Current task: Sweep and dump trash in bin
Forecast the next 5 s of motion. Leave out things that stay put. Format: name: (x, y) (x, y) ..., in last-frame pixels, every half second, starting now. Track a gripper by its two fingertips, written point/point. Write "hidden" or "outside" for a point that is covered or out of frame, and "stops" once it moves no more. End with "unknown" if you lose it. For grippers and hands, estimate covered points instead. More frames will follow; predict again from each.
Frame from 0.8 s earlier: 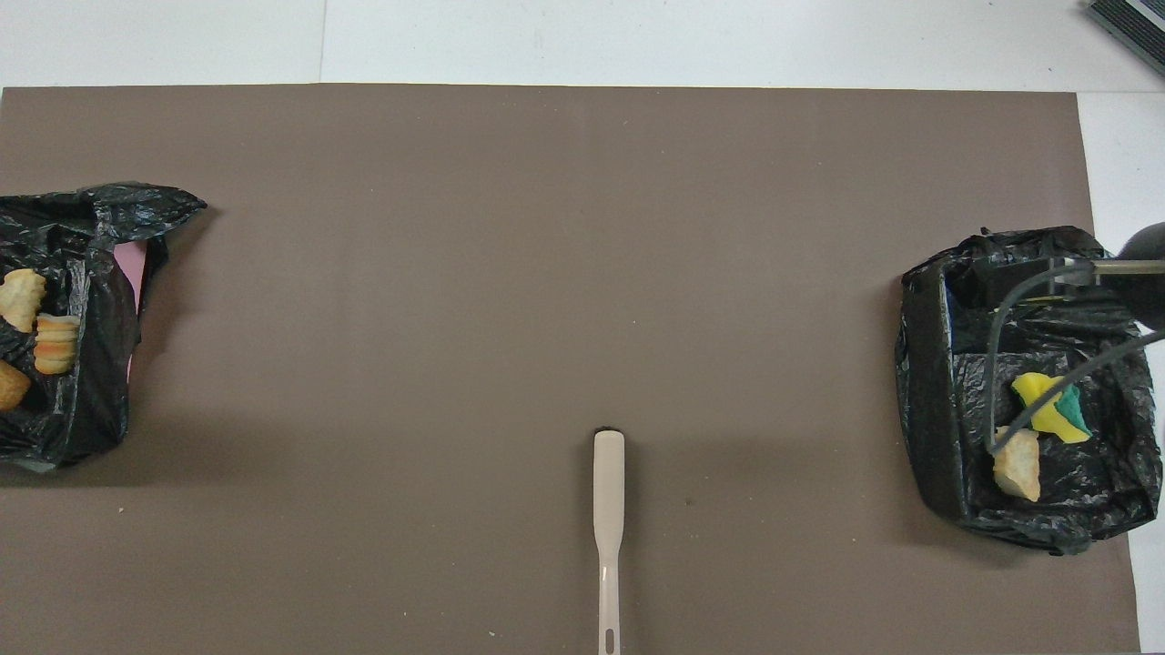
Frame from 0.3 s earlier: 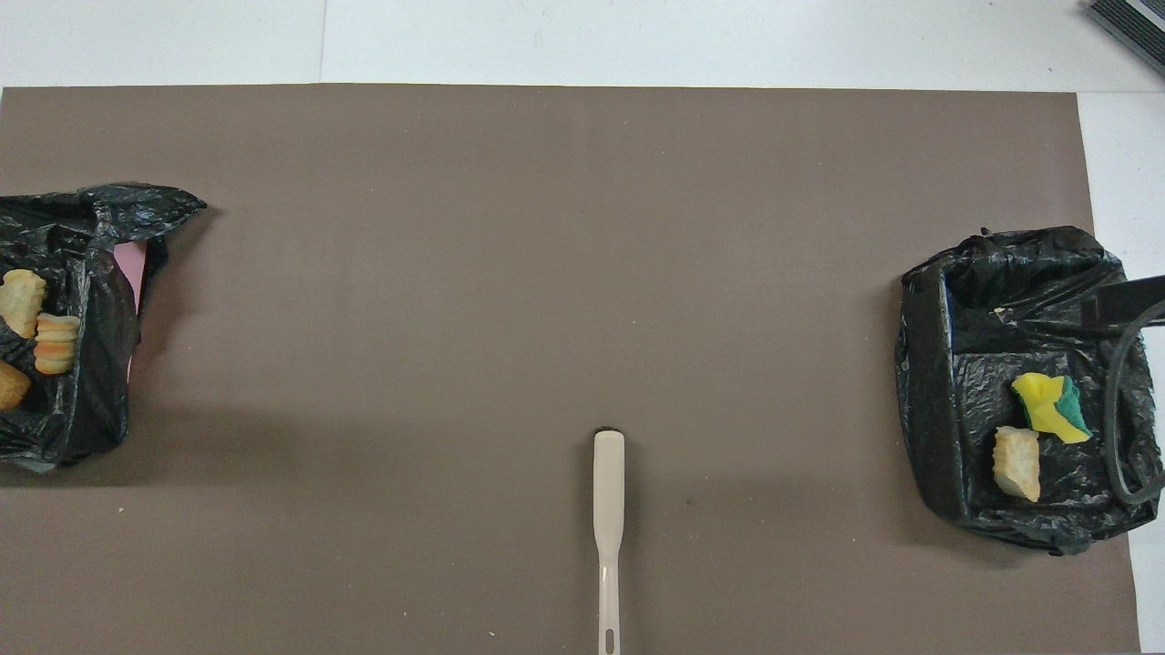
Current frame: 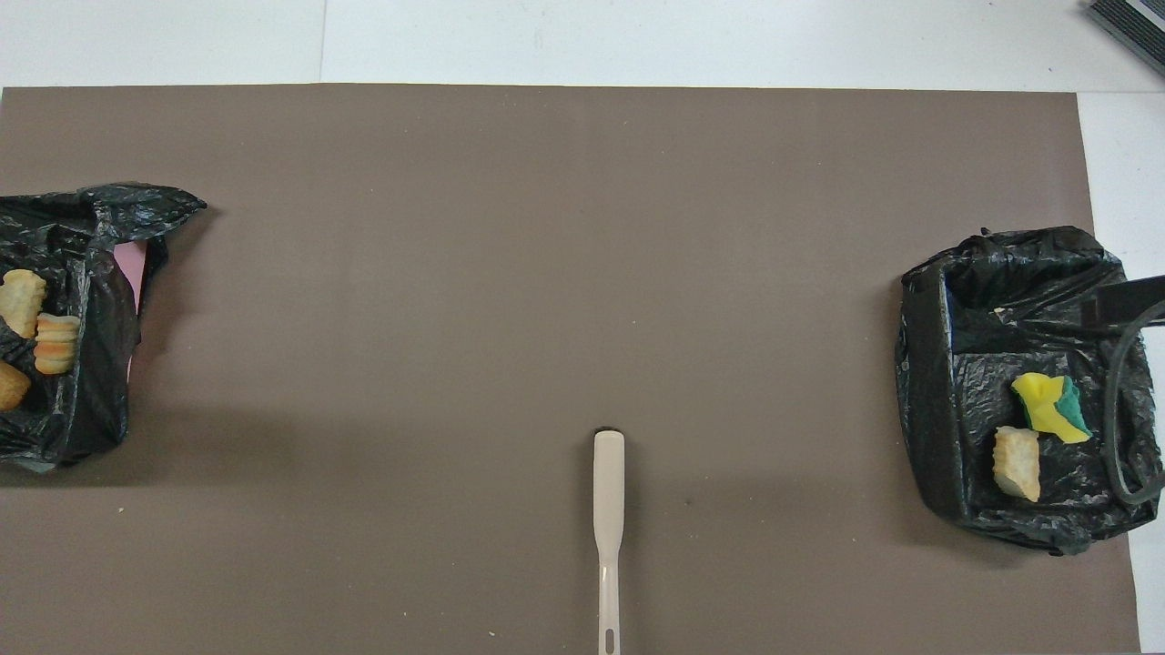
beige dustpan: hidden hidden (62, 309) (172, 315) (346, 307) (521, 287) (546, 284) (602, 293) stops
robot's left gripper: outside outside outside (182, 360)/(172, 335) (380, 374)/(362, 356) (503, 361)/(481, 351) (571, 365)/(548, 361) (612, 366)/(580, 364) (561, 315)/(491, 321) (433, 250)/(365, 265) (314, 227)/(239, 226)
robot's right gripper: outside/(1095, 316) outside/(1084, 320) outside/(1083, 324) outside/(1059, 330) outside/(1058, 329) outside/(1057, 329) outside/(1056, 321) (1160, 326)/(1049, 319) (1160, 324)/(1049, 317) (1159, 325)/(1048, 318) (1152, 330)/(1042, 322)

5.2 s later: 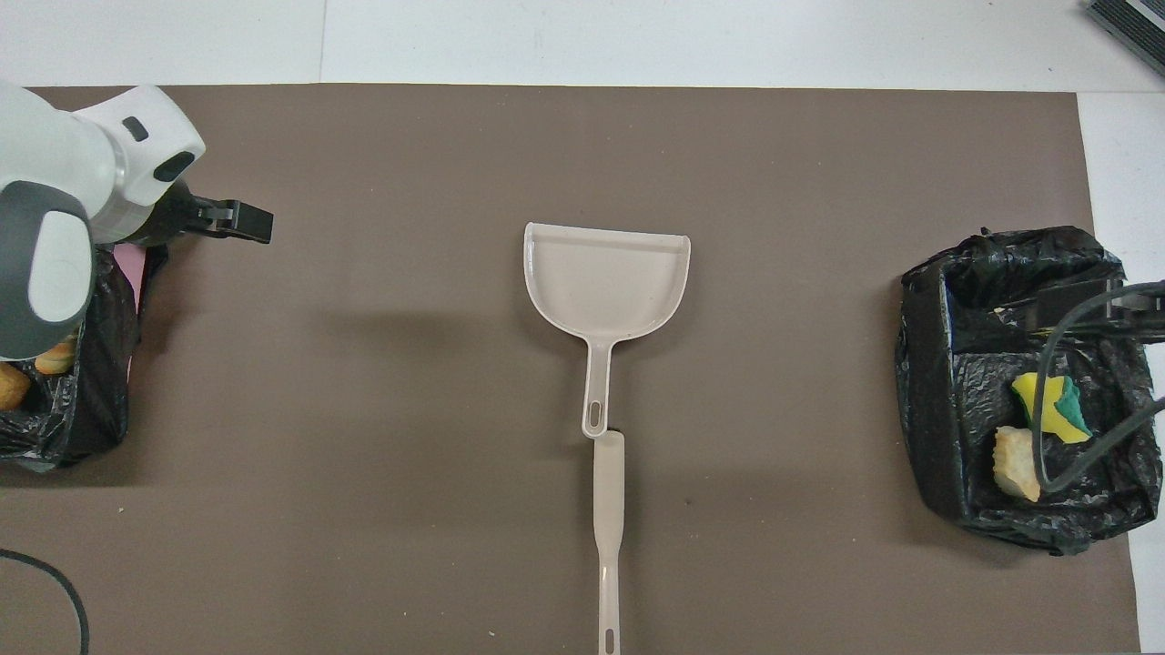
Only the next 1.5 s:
robot's left gripper: (256, 231)/(176, 224) (177, 257)/(89, 251) (107, 300)/(6, 295) (98, 311)/outside

